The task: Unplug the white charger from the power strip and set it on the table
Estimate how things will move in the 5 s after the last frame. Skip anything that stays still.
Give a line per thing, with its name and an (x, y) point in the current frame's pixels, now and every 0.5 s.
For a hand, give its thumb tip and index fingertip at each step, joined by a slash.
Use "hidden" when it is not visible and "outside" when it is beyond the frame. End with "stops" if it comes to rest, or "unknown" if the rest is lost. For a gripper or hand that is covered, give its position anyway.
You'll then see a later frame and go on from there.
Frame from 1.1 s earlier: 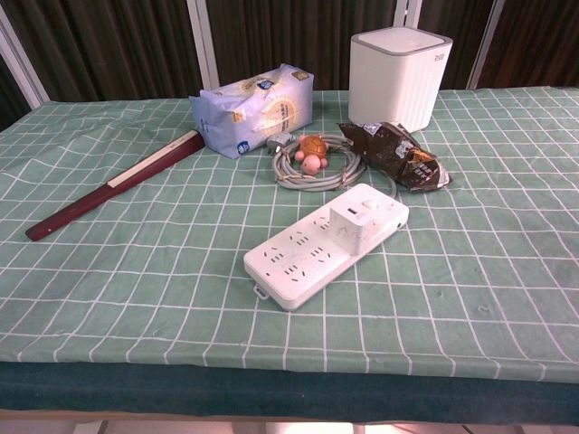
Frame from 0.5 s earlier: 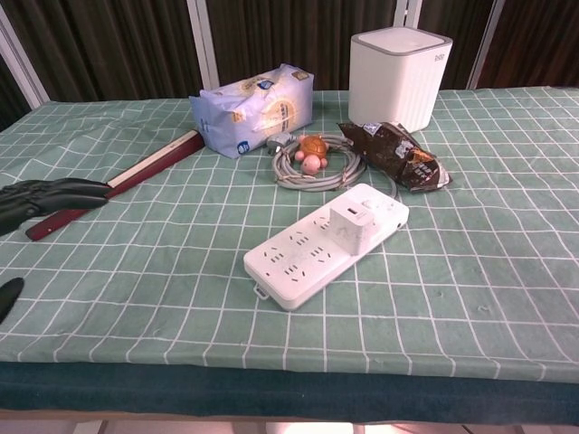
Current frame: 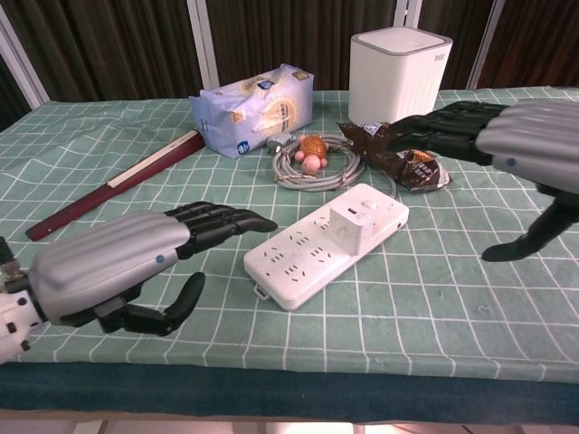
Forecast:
left robot hand: (200, 275)/(276, 226) (232, 276)/(294, 235) (237, 291)/(296, 254) (238, 302)/(298, 265) (238, 308)/(299, 272) (235, 307)/(295, 270) (233, 307)/(294, 271) (233, 309)/(294, 270) (234, 311)/(295, 270) stops
right robot hand: (484, 256)/(387, 147) (417, 267)/(326, 180) (389, 276)/(303, 198) (371, 273)/(294, 204) (358, 263)/(291, 207) (353, 262)/(306, 225) (352, 261)/(324, 238) (352, 259)/(325, 236) (352, 258)/(325, 235) (354, 259)/(327, 237) (358, 260)/(330, 236)

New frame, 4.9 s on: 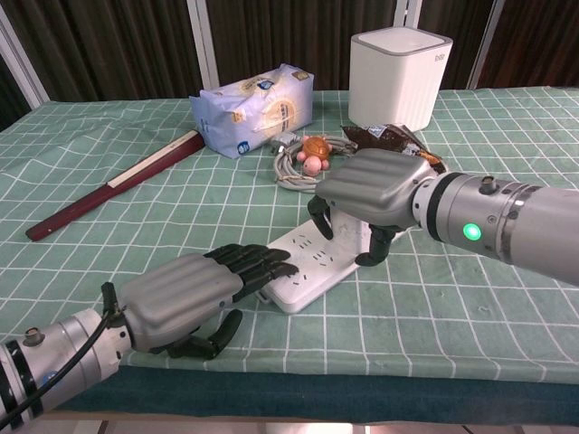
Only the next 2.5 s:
white charger: (353, 230) (359, 227) (373, 210) (485, 203) (529, 237) (487, 248)
brown snack bag: (401, 158) (416, 160) stops
coiled gray power cord: (320, 164) (330, 165) stops
left robot hand: (238, 312)/(299, 270) (236, 310)/(297, 267) (233, 308)/(293, 270) (217, 265)/(278, 223) (202, 251)/(263, 203) (195, 254)/(255, 201)
right robot hand: (356, 260)/(329, 238) (362, 257)/(332, 231) (375, 243)/(346, 215) (490, 233)/(456, 207) (572, 259)/(508, 223) (577, 264)/(475, 208)

